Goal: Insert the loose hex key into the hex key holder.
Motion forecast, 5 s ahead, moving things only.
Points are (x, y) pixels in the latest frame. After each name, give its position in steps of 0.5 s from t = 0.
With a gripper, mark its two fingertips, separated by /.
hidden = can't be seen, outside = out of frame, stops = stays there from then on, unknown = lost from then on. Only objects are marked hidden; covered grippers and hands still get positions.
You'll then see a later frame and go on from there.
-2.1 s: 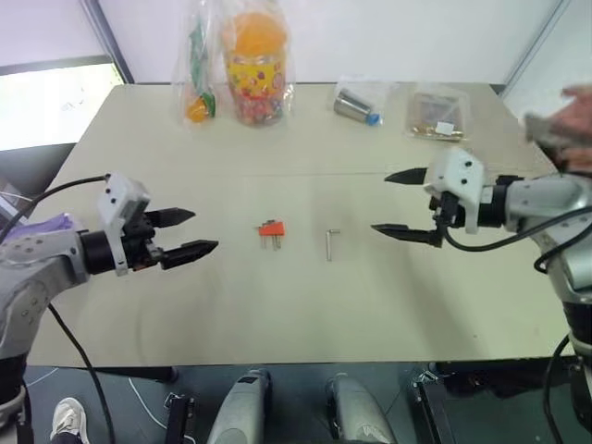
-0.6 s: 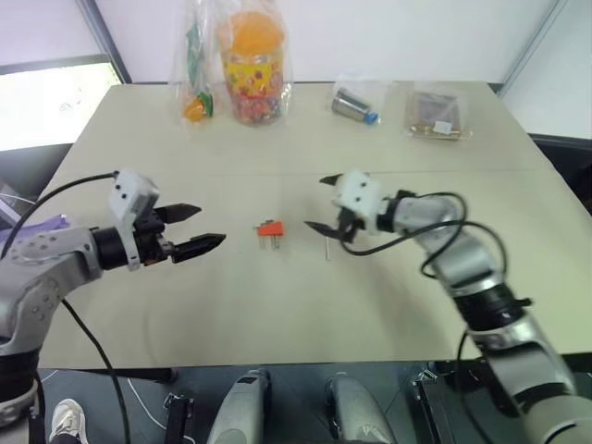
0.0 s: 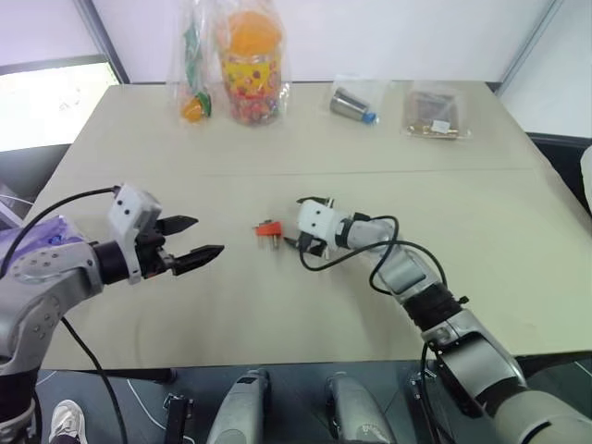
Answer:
orange hex key holder with keys: (271, 231) (266, 232) (263, 233) (260, 233) (257, 234) (254, 235) (251, 236) (248, 229) (278, 184) (272, 167) (269, 158)
left gripper: (199, 220)/(225, 247) (200, 221)/(226, 248) (200, 221)/(226, 247) (200, 220)/(227, 247) (199, 220)/(227, 246) (199, 219)/(227, 246) (199, 219)/(227, 246) (200, 213)/(230, 239) (199, 184)/(230, 209) (225, 161)/(252, 188) (248, 142)/(273, 172)
right gripper: (296, 201)/(282, 238) (289, 209)/(274, 243) (287, 214)/(270, 244) (285, 218)/(266, 244) (281, 219)/(261, 245) (277, 222)/(257, 247) (270, 225)/(253, 248) (263, 222)/(254, 235) (290, 173)/(286, 191) (283, 152)/(284, 173) (280, 141)/(284, 164)

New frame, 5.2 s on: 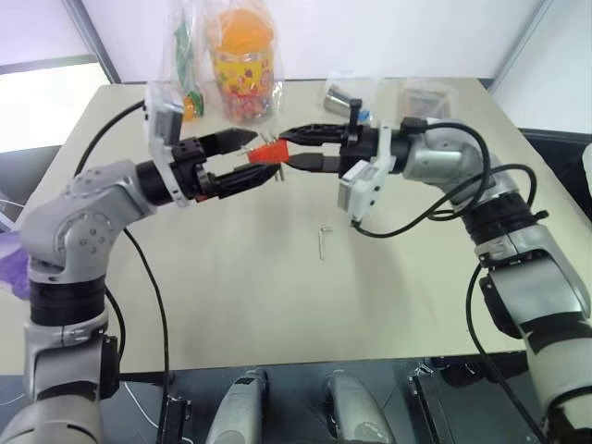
orange hex key holder with keys: (268, 154) (268, 153) (269, 153) (269, 154) (259, 157) (246, 159) (241, 158) (236, 157) (240, 153) (256, 144) (271, 134)
silver L-shaped hex key: (323, 241) (323, 241) (323, 241) (323, 241) (323, 241) (323, 241) (323, 241) hidden hidden hidden (284, 63)
left gripper: (258, 134)/(281, 166) (260, 135)/(283, 161) (266, 141)/(280, 153) (268, 144)/(279, 152) (258, 149)/(269, 157) (245, 152)/(256, 159) (239, 150)/(250, 158) (235, 149)/(246, 157) (239, 145)/(250, 152) (254, 135)/(265, 142) (270, 125)/(281, 133)
right gripper: (278, 136)/(284, 161) (277, 134)/(283, 160) (277, 132)/(283, 159) (278, 125)/(284, 172) (310, 166)/(301, 207) (327, 210)/(308, 244) (323, 225)/(307, 252) (317, 233)/(312, 246) (312, 207)/(311, 214) (301, 144)/(297, 149) (289, 82)/(284, 85)

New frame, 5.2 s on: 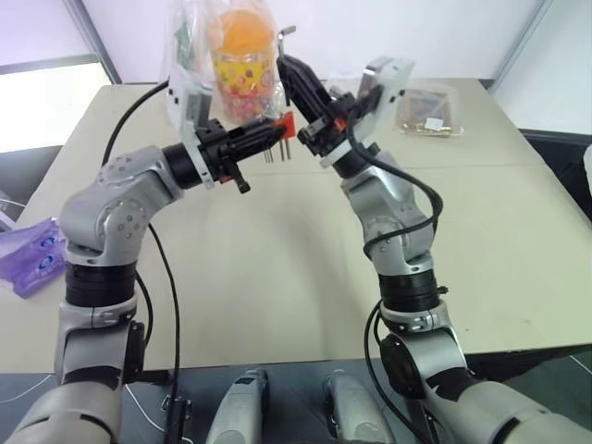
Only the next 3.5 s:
orange hex key holder with keys: (278, 130) (278, 129) (279, 128) (279, 127) (281, 137) (289, 166) (300, 221) (304, 256)
silver L-shaped hex key: (284, 63) (283, 65) (282, 69) (285, 71) (290, 99) (299, 165) (310, 219) (312, 253)
left gripper: (277, 121)/(288, 129) (277, 119)/(288, 127) (278, 117)/(290, 124) (277, 117)/(288, 124) (279, 128)/(290, 135) (287, 157)/(295, 164) (302, 209)/(310, 213) (309, 241)/(317, 242)
right gripper: (284, 56)/(278, 59) (283, 57)/(278, 61) (282, 62)/(277, 66) (285, 64)/(279, 67) (312, 99)/(300, 110) (372, 181)/(348, 209) (378, 175)/(352, 204) (376, 175)/(350, 204)

